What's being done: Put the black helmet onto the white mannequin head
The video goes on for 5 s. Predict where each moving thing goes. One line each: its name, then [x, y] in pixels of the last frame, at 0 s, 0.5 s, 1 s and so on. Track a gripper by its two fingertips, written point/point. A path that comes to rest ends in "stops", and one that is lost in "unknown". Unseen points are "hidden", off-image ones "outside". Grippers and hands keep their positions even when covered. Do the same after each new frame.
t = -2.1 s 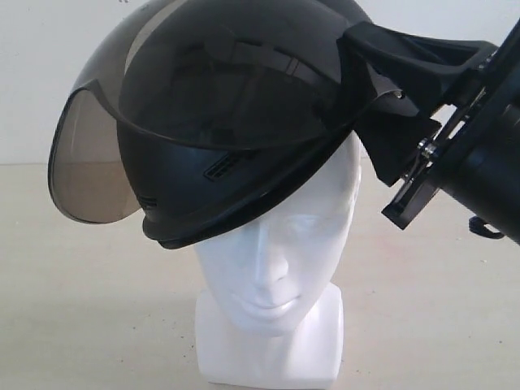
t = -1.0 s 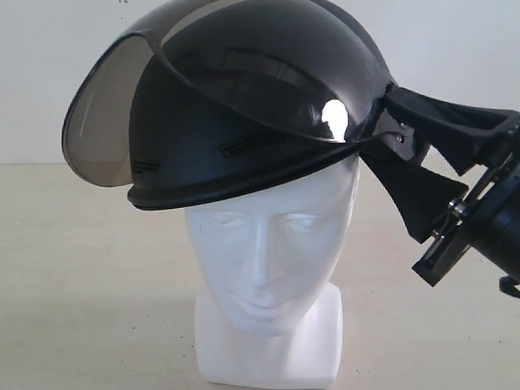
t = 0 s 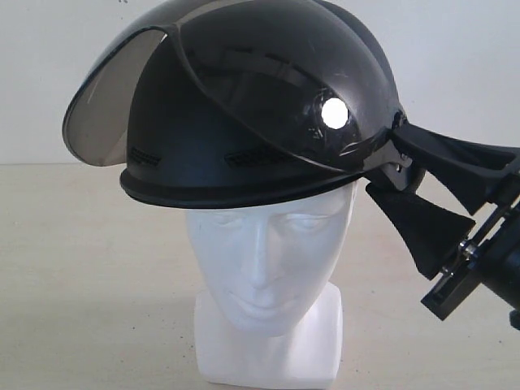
black helmet with tinted visor: [243, 101] [247, 105] [262, 108] [297, 105] [302, 107] stops
right gripper: [395, 132]/[368, 188] [395, 152]/[370, 207] [390, 189]/[371, 236] [382, 257]/[381, 280] [414, 254]/[414, 274] [448, 181]/[440, 193] outside [498, 98]/[498, 114] [480, 106]/[480, 121] [452, 116]/[453, 131] [444, 112]/[445, 129]

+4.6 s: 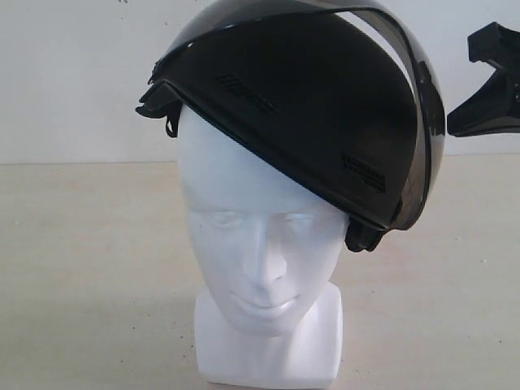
black helmet with tinted visor: [302, 107] [302, 107] [302, 107] [302, 107] [303, 107] [299, 105] [286, 97] [271, 94] [260, 96] [261, 94] [269, 91]
left gripper: outside outside outside [188, 11]/[186, 24] [181, 26]/[178, 42] [171, 41]/[166, 58] [153, 97]/[148, 112] [132, 134]/[128, 148] [104, 98]/[99, 111] [102, 40]/[99, 56] [155, 20]/[152, 35]
right gripper: [448, 118]/[449, 132] [443, 112]/[444, 128] [437, 105]/[439, 124] [436, 103]/[438, 124] [432, 97]/[435, 121] [415, 63]/[418, 85] [401, 34]/[402, 56] [391, 23]/[391, 46] [387, 21]/[388, 42] [384, 7]/[386, 25] [372, 3]/[375, 19]

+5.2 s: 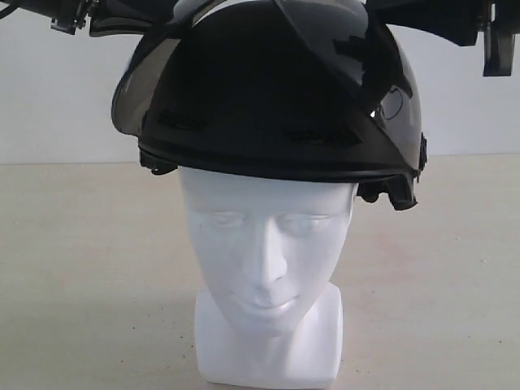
black helmet with tinted visor: [272, 89] [277, 106] [282, 123] [283, 138] [282, 161] [284, 161] [280, 161] [276, 161] [266, 162] [268, 158] [270, 156]
left gripper: [176, 11]/[173, 26] [175, 42]/[170, 56] [174, 73]/[168, 86] [170, 86]/[163, 102] [156, 98]/[151, 117] [156, 105]/[151, 124] [158, 101]/[153, 120] [160, 98]/[154, 117] [169, 79]/[164, 100] [163, 118]/[158, 139] [156, 154]/[148, 176]
right gripper: [367, 2]/[370, 17] [343, 2]/[345, 17] [318, 2]/[320, 18] [311, 25]/[312, 45] [307, 74]/[307, 96] [307, 86]/[308, 110] [308, 94]/[310, 119] [310, 102]/[312, 128] [308, 124]/[313, 152] [306, 166]/[313, 195] [309, 210]/[318, 238]

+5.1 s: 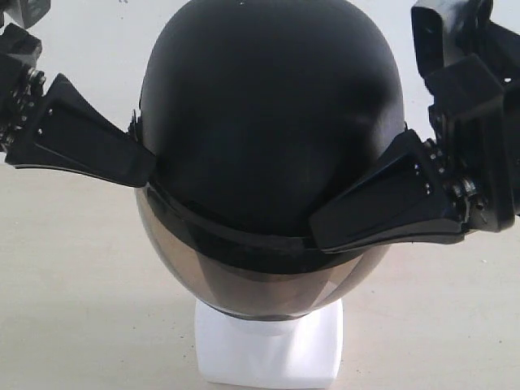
black helmet with tinted visor: [271, 156] [271, 156] [266, 161] [271, 165] [284, 165] [276, 166] stops
left gripper: [154, 161]/[145, 182] [154, 159]/[145, 180] [140, 108]/[131, 128] [133, 112]/[124, 130] [133, 121]/[124, 139] [90, 98]/[80, 117] outside outside outside outside outside
right gripper: [311, 220]/[321, 247] [332, 210]/[343, 235] [348, 126]/[353, 151] [415, 97]/[418, 119] [440, 89]/[441, 110] [441, 97]/[443, 117] [470, 84]/[472, 107] [508, 62]/[509, 89] outside outside outside

